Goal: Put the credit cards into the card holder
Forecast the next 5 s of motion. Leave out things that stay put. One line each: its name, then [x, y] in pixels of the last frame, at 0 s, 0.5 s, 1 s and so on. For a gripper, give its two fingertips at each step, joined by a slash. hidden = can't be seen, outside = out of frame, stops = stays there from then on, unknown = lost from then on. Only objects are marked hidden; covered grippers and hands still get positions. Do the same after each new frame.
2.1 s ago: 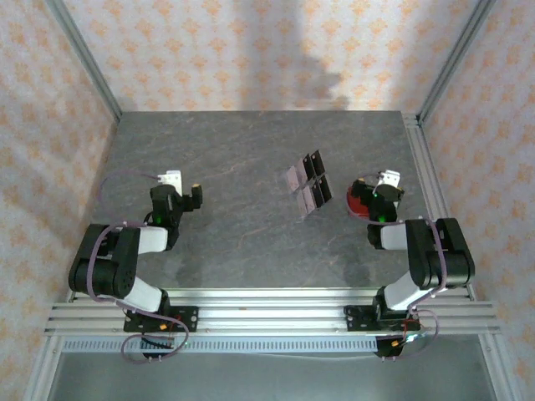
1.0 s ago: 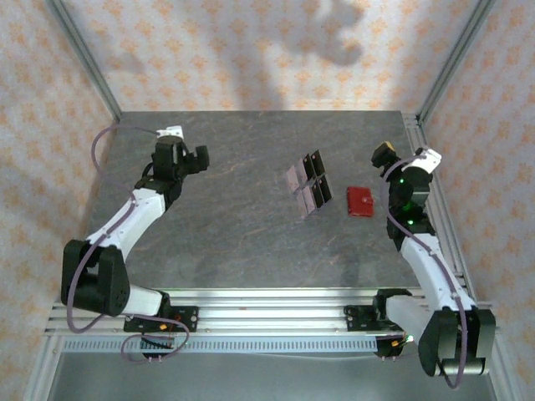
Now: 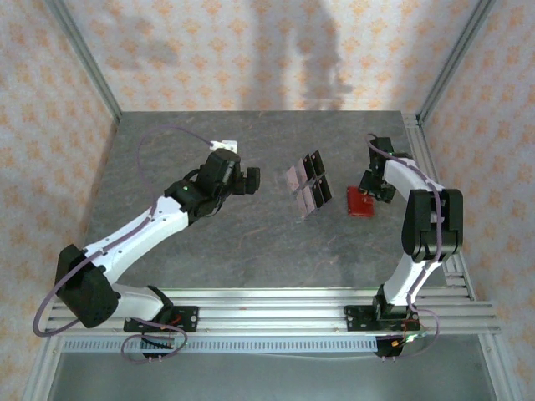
red card holder: [360, 201] [361, 202] [362, 202] [364, 205] [369, 184] [315, 177] [271, 186] [257, 191] [255, 192] stops
robot's left gripper: [220, 169]/[253, 172] [222, 172]/[254, 174] [224, 172]/[256, 174] [226, 172]/[258, 175] [226, 173]/[258, 174] [223, 178]/[254, 178] [209, 201]/[234, 192] [220, 199]/[238, 185] [229, 195]/[242, 182] [235, 187]/[242, 179] [239, 183]/[239, 183]
robot's right gripper: [367, 192]/[382, 198] [359, 197]/[374, 201] [364, 199]/[371, 201] [369, 201]/[369, 201] [376, 179]/[376, 179] [325, 167]/[325, 167] [273, 181]/[273, 181] [259, 187]/[259, 187] stops

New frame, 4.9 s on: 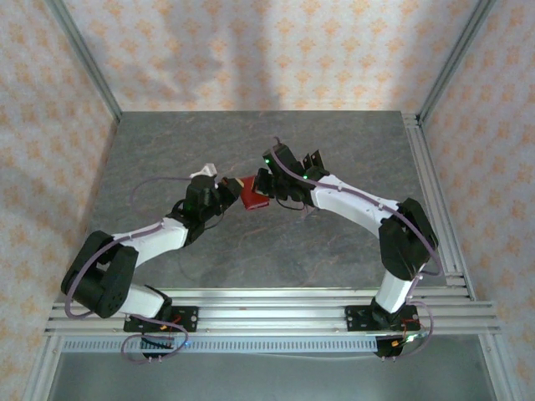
red card holder: [253, 192] [246, 197] [246, 196] [247, 198] [248, 199] [252, 206] [256, 216] [253, 216] [252, 216] stops
robot's left gripper: [240, 183]/[240, 183] [234, 185]/[234, 185] [234, 184]/[234, 184] [238, 184]/[238, 184] [239, 187]/[239, 187] [234, 190]/[237, 189] [224, 204]/[237, 199] [225, 204]/[241, 199] [232, 203]/[249, 199] [225, 209]/[239, 206] [221, 216]/[233, 214]
robot's right gripper: [256, 186]/[256, 186] [271, 183]/[276, 185] [248, 193]/[260, 195] [249, 192]/[253, 193] [258, 195]/[258, 195] [269, 196]/[269, 196] [264, 207]/[264, 207] [261, 202]/[261, 202] [261, 201]/[261, 201] [265, 203]/[265, 203] [276, 213]/[285, 216]

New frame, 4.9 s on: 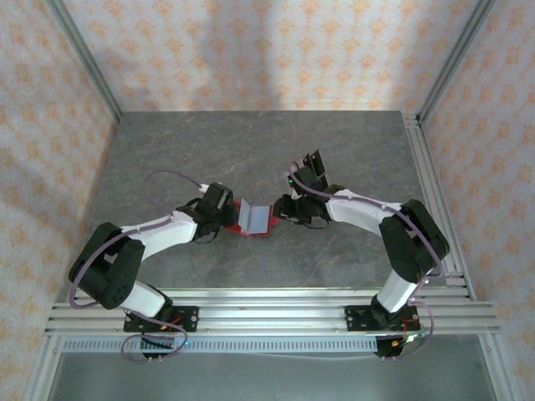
robot's left gripper: [220, 215]/[233, 213] [220, 220]/[232, 218] [209, 215]/[223, 213] [232, 210]/[247, 209] [219, 219]/[233, 219] [214, 221]/[229, 222] [217, 213]/[234, 212] [218, 208]/[236, 207] stops
robot's right gripper: [276, 214]/[285, 216] [270, 203]/[275, 205] [262, 220]/[262, 220] [265, 222]/[265, 222] [266, 221]/[266, 221] [263, 218]/[268, 219] [272, 179]/[284, 179] [292, 197]/[303, 195] [298, 200]/[307, 197] [299, 202]/[303, 201] [299, 202]/[303, 201]

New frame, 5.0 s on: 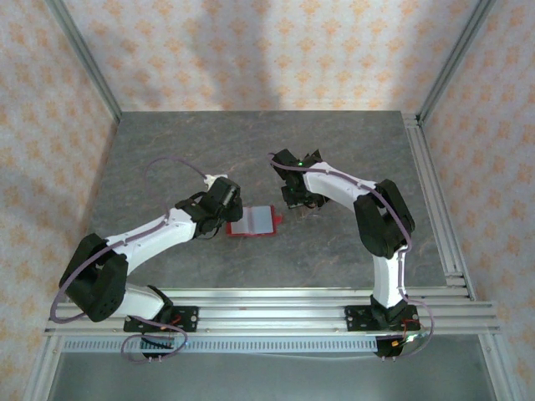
pale pink credit card: [302, 205] [302, 205] [302, 205] [302, 204] [295, 203] [276, 203] [262, 206] [258, 213] [258, 216] stops
robot's left gripper: [218, 207]/[236, 206] [218, 207]/[236, 206] [218, 207]/[236, 206] [219, 208]/[237, 206] [219, 209]/[236, 208] [220, 217]/[238, 219] [215, 217]/[231, 221] [210, 220]/[226, 223] [210, 219]/[227, 222] [217, 218]/[233, 221] [216, 219]/[232, 222]
robot's right gripper: [299, 202]/[303, 201] [301, 201]/[303, 201] [301, 199]/[303, 199] [302, 199]/[302, 199] [298, 192]/[298, 192] [276, 189]/[276, 189] [267, 201]/[267, 201] [261, 207]/[261, 207] [263, 213]/[263, 213] stops

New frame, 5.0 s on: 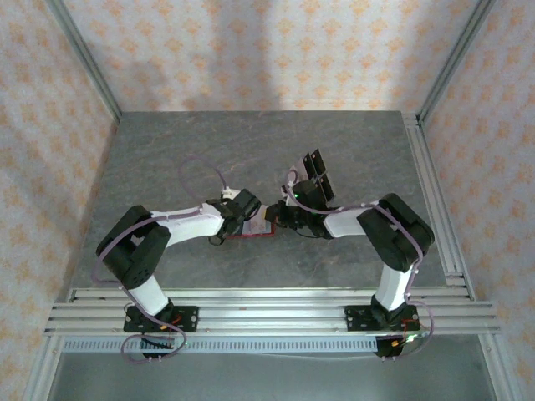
pale pink credit card: [258, 218] [256, 217] [254, 218] [253, 219] [253, 219] [253, 220] [251, 220] [249, 221] [248, 221] [243, 220] [242, 220]
robot's left gripper: [216, 219]/[232, 222] [216, 219]/[232, 222] [216, 219]/[232, 222] [216, 219]/[232, 222] [217, 219]/[232, 223] [217, 219]/[232, 222] [217, 219]/[233, 222] [204, 214]/[221, 216] [201, 219]/[217, 221] stops
robot's right gripper: [264, 216]/[264, 216] [262, 214]/[262, 214] [260, 215]/[260, 215] [258, 216]/[258, 216] [259, 217]/[259, 217] [259, 218]/[259, 218] [255, 218]/[255, 218] [255, 218]/[255, 218] [255, 218]/[255, 218] [251, 218]/[251, 218] [248, 219]/[248, 219]

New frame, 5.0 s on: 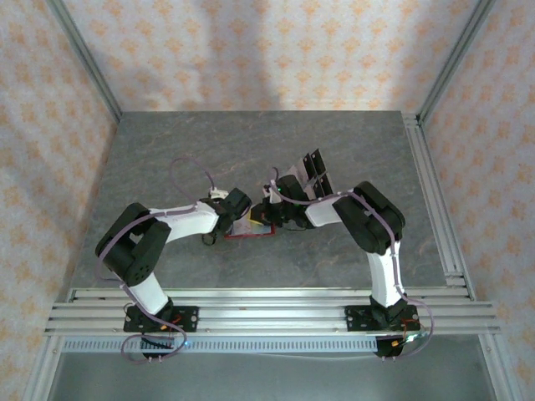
red card holder: [250, 221] [250, 221] [250, 221] [251, 221] [251, 221] [251, 221] [253, 222] [256, 222] [258, 223] stops
robot's right gripper: [248, 219]/[248, 219] [246, 219]/[252, 221] [259, 218]/[264, 219] [259, 213]/[259, 213] [255, 220]/[255, 220] [254, 220]/[254, 220] [248, 220]/[248, 220] [254, 221]/[254, 221] [262, 221]/[262, 221] [265, 217]/[265, 217] [257, 216]/[257, 216]

